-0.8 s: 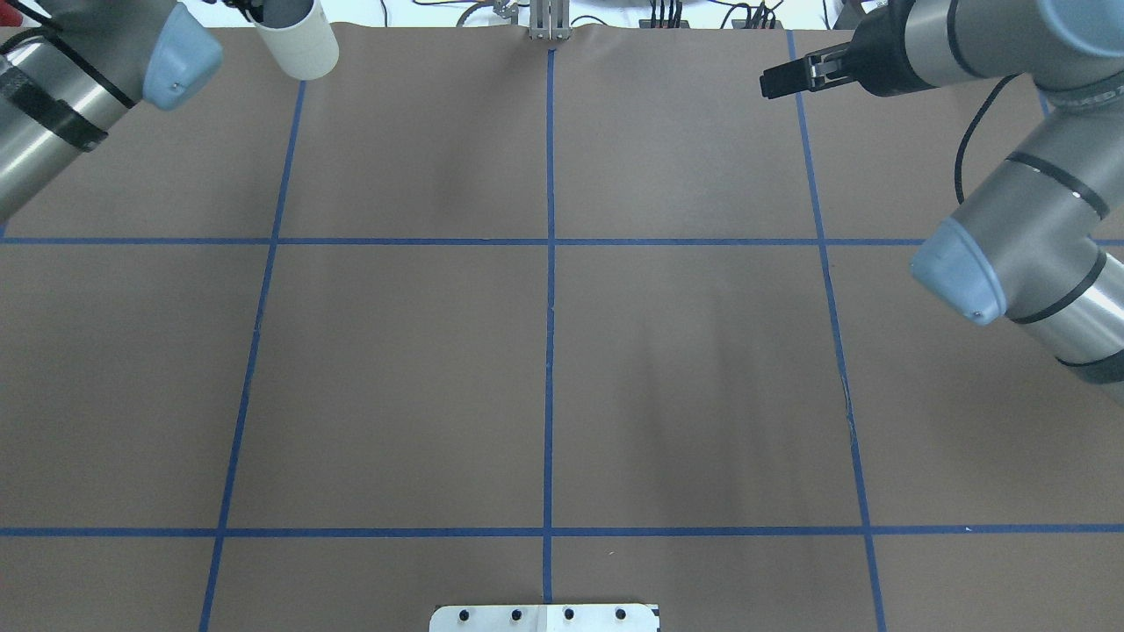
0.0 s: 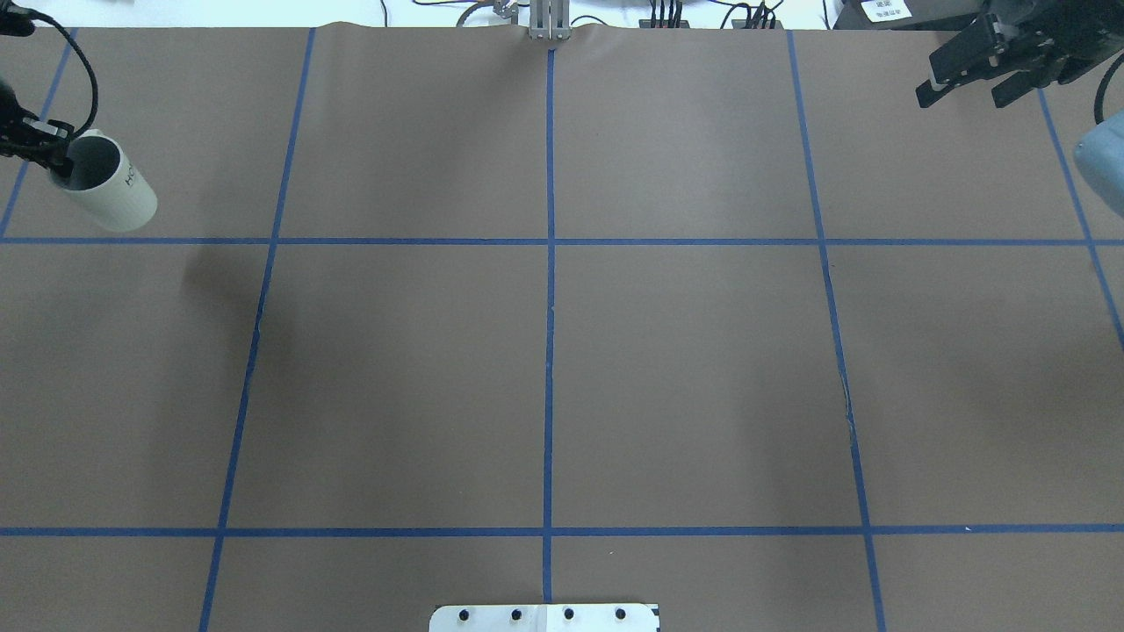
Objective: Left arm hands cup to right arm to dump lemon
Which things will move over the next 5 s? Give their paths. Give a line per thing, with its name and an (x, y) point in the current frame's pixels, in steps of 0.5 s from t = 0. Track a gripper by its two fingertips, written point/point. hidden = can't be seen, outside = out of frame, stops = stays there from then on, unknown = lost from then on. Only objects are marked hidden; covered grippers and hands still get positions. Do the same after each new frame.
white mug: (104, 181) (76, 241) (93, 301) (91, 327) stops
robot's left gripper: (50, 163)/(54, 164) (19, 228)/(23, 228) (44, 292)/(47, 292) (18, 312)/(50, 313) outside/(52, 303) outside outside outside outside outside outside
robot's right gripper: (924, 105)/(993, 103) (992, 148)/(1062, 139) (1021, 172)/(1091, 161) (1055, 205)/outside outside outside outside outside outside stops

